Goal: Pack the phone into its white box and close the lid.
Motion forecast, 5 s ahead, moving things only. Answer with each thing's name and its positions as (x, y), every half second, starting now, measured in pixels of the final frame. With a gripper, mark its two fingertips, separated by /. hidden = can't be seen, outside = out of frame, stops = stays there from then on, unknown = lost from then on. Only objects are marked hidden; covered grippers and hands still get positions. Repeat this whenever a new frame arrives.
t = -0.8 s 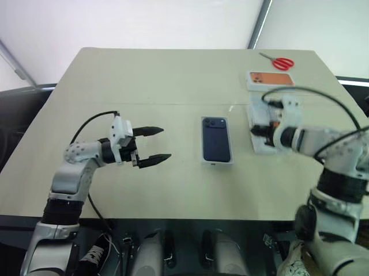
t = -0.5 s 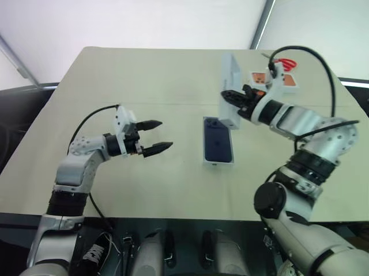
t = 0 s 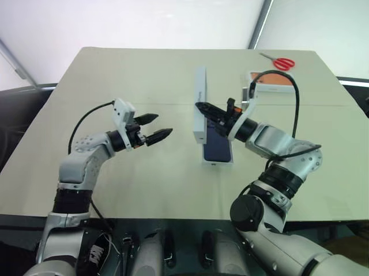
white box lid with blue phone picture: (200, 105) (198, 125) (198, 127) (198, 129) (199, 130) (207, 135) (211, 138) (212, 138) (217, 138) (221, 139) (222, 140)
left gripper: (159, 115)/(173, 129) (161, 116)/(176, 129) (172, 120)/(182, 129) (183, 124)/(188, 129) (192, 127)/(193, 129) (203, 127)/(204, 128) (198, 125)/(199, 126) (193, 130)/(194, 131) (199, 135)/(200, 136) (203, 134)/(204, 135) (205, 119)/(206, 120)
right gripper: (195, 103)/(198, 105) (193, 124)/(196, 125) (193, 124)/(196, 125) (194, 124)/(197, 125) (198, 123)/(203, 123) (228, 122)/(231, 119) (234, 127)/(235, 125) (229, 129)/(230, 128) (233, 129)/(234, 127) (236, 131)/(237, 130) (236, 119)/(238, 118)

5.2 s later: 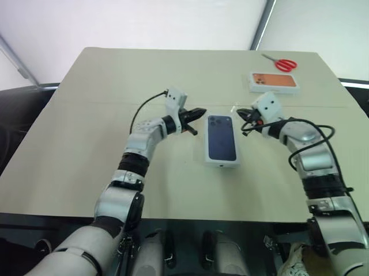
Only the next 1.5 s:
left gripper: (205, 109)/(206, 110) (214, 135)/(215, 136) (212, 155)/(213, 157) (213, 162)/(214, 163)
right gripper: (236, 111)/(238, 110) (227, 134)/(228, 133) (225, 153)/(226, 151) (223, 156)/(224, 154)

